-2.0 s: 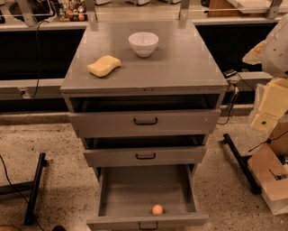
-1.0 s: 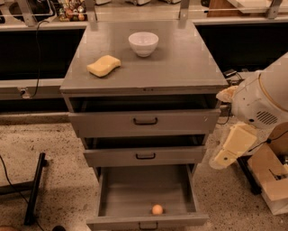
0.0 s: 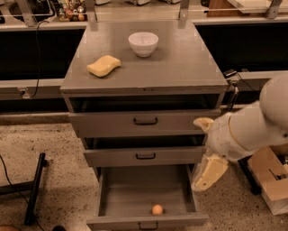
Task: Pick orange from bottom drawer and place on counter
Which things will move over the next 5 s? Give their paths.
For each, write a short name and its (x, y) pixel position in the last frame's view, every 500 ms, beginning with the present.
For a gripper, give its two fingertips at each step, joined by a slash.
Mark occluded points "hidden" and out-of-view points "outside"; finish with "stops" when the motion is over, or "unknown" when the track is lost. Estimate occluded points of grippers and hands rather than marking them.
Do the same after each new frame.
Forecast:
robot gripper with yellow fingers: (194, 122)/(196, 188) (193, 118)/(193, 183) (192, 126)/(189, 186) (191, 137)/(182, 189) (188, 149)/(174, 194) (185, 148)/(171, 193) (176, 152)/(164, 195) (168, 164)/(163, 205) (164, 172)/(162, 211) (163, 176)/(162, 214) (164, 176)/(163, 215)

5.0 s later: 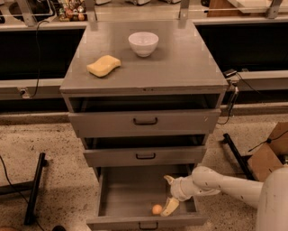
robot gripper with yellow fingers: (164, 176)/(163, 215) (166, 181)/(165, 205) (166, 184)/(166, 201) (167, 186)/(167, 203) (166, 189)/(166, 206) (163, 191)/(165, 209) (161, 189)/(164, 213) (158, 190)/(163, 215) (157, 192)/(162, 216) (155, 199)/(158, 213) (154, 199)/(157, 214)

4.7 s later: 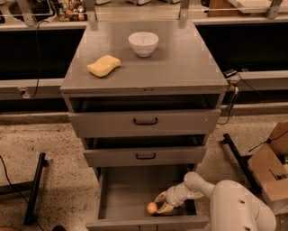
orange: (152, 208) (153, 208) (154, 208) (154, 208) (151, 209) (147, 210) (143, 211) (142, 211) (142, 214) stops
robot gripper with yellow fingers: (155, 201)/(157, 212) (153, 198)/(157, 214) (152, 194)/(158, 216) (151, 187)/(158, 217) (151, 192)/(156, 215) (151, 199)/(154, 211) (152, 204)/(153, 207) (151, 204)/(153, 206) (149, 201)/(152, 209) (147, 194)/(153, 214) (145, 186)/(155, 218)

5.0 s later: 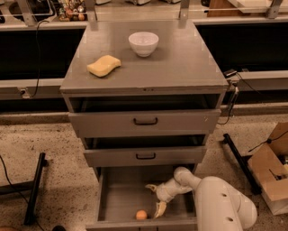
orange: (141, 215) (141, 215) (141, 215) (141, 215) (141, 215) (141, 215) (140, 215) (138, 215) (137, 214) (135, 213) (134, 214)
robot gripper with yellow fingers: (145, 186)/(155, 218) (144, 189)/(153, 218) (143, 191)/(152, 218) (141, 193)/(151, 218) (140, 196)/(149, 218) (139, 199)/(148, 217) (137, 200)/(146, 218) (135, 201)/(144, 218) (135, 203)/(143, 217) (135, 206)/(141, 216) (136, 208)/(140, 214)

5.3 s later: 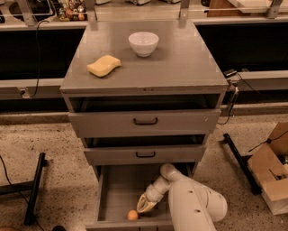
robot gripper with yellow fingers: (137, 210)/(139, 212) (136, 202)/(144, 216) (138, 188)/(153, 217) (135, 189)/(152, 220) (131, 190)/(151, 221) (128, 190)/(151, 219) (126, 193)/(152, 220) (124, 195)/(151, 219) (121, 200)/(152, 218) (121, 204)/(153, 217) (120, 209)/(153, 217)

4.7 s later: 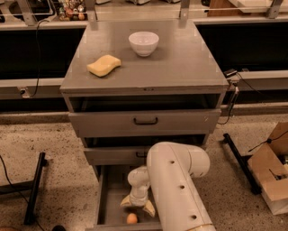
orange: (132, 219) (132, 219) (132, 219) (133, 219) (135, 218) (135, 217) (135, 217) (137, 215) (139, 215) (142, 216) (147, 218)
robot gripper with yellow fingers: (121, 205)/(153, 217) (119, 210)/(153, 218) (122, 214)/(148, 219) (127, 217)/(143, 220) (128, 216)/(142, 219) (128, 214)/(142, 218) (129, 212)/(143, 217) (132, 208)/(145, 215) (134, 209)/(146, 215) (136, 211)/(149, 216) (126, 203)/(159, 217)

